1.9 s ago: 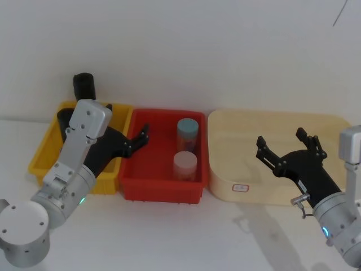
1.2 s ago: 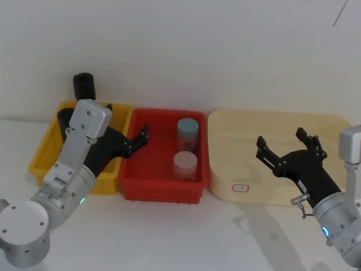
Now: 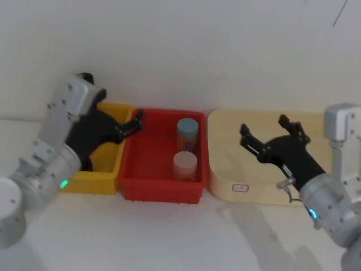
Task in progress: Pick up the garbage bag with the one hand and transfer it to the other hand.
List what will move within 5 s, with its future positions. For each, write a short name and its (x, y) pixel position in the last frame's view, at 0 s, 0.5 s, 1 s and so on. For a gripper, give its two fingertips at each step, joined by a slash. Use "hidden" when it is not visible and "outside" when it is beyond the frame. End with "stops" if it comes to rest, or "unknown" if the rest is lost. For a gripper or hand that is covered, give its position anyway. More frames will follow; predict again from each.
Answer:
robot's left gripper: (108, 89)/(144, 110) (64, 70)/(100, 90) (25, 80)/(59, 96) (17, 91)/(48, 105) (35, 99)/(63, 112) (44, 103)/(71, 114) (57, 104)/(82, 115) (64, 100)/(89, 112) (57, 97)/(82, 110) (56, 98)/(81, 112) (61, 98)/(86, 112)
robot's right gripper: (243, 125)/(280, 116) (214, 108)/(251, 99) (190, 112)/(225, 103) (172, 120)/(206, 109) (165, 123)/(198, 113) (161, 123)/(193, 113) (159, 123)/(192, 113) (158, 124)/(190, 114) (156, 126)/(188, 115) (154, 128)/(187, 117) (155, 130)/(188, 119)

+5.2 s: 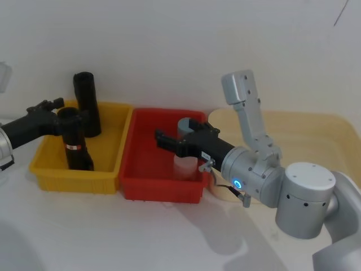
robot's left gripper: (66, 99)/(90, 112) (71, 100)/(96, 113) (78, 105)/(103, 118) (76, 111)/(102, 124) (71, 114)/(97, 127) stops
robot's right gripper: (156, 130)/(189, 119) (158, 132)/(191, 121) (161, 134)/(194, 124) (162, 136)/(194, 125) (162, 139)/(194, 128) (161, 151)/(192, 137) (156, 157)/(184, 141) (159, 157)/(186, 141) (164, 161)/(190, 145) (164, 169)/(190, 152) (167, 168)/(186, 156)

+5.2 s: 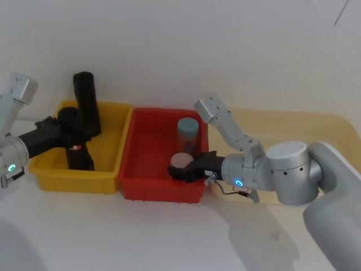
black garbage bag roll: (76, 139) (74, 139) (74, 138) (75, 128) (80, 110) (97, 60) (127, 41) (146, 42) (153, 45) (155, 46) (162, 47)
jar with pink lid: (183, 169) (183, 169) (183, 169) (185, 163) (191, 150) (217, 113) (267, 87) (310, 92) (322, 113) (320, 138) (313, 146)
robot's left gripper: (68, 115)/(95, 128) (72, 117)/(93, 126) (75, 118)/(89, 124) (76, 118)/(88, 123) (81, 88)/(92, 93) (102, 33)/(112, 40) (137, 11)/(146, 20) (157, 17)/(164, 26) (164, 21)/(171, 29) (166, 22)/(173, 31) (168, 22)/(175, 31)
robot's right gripper: (168, 168)/(185, 156) (169, 168)/(185, 157) (169, 168)/(185, 157) (169, 168)/(185, 157) (176, 148)/(194, 136) (202, 107)/(222, 94) (251, 77)/(274, 65) (299, 84)/(323, 73) (308, 108)/(330, 100) (303, 120)/(329, 112) (299, 124)/(331, 115)

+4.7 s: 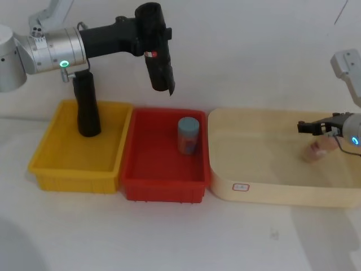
black garbage bag roll: (156, 46) (166, 48) (200, 55) (215, 60) (219, 61) stops
jar with pink lid: (320, 148) (308, 144) stops
robot's left gripper: (166, 22)/(173, 31) (178, 23)/(185, 33) (214, 31)/(220, 42) (229, 36)/(235, 47) (234, 38)/(240, 49) stops
robot's right gripper: (300, 122)/(331, 114) (296, 122)/(328, 112) (281, 114)/(312, 101) (255, 109)/(285, 92) (239, 108)/(268, 88) (233, 93)/(262, 74) (223, 87)/(251, 65) (213, 86)/(238, 60) (211, 86)/(237, 60) (206, 89)/(232, 66) (199, 85)/(225, 62)

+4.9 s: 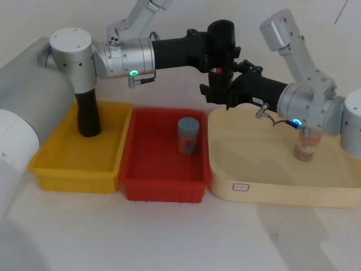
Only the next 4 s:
black garbage bag roll: (221, 62) (220, 62) (217, 61) (216, 61) (215, 60) (221, 58) (243, 79) (268, 106) (294, 133)
robot's left gripper: (236, 39)/(242, 49) (236, 39)/(242, 49) (236, 39)/(242, 49) (236, 39)/(242, 49) (236, 38)/(242, 50) (233, 32)/(246, 56) stops
robot's right gripper: (200, 85)/(226, 62) (192, 81)/(217, 58) (188, 77)/(210, 57) (190, 72)/(205, 59) (190, 72)/(204, 59) (195, 70)/(210, 58) (226, 66)/(243, 55) (265, 64)/(289, 54) (293, 67)/(328, 56)

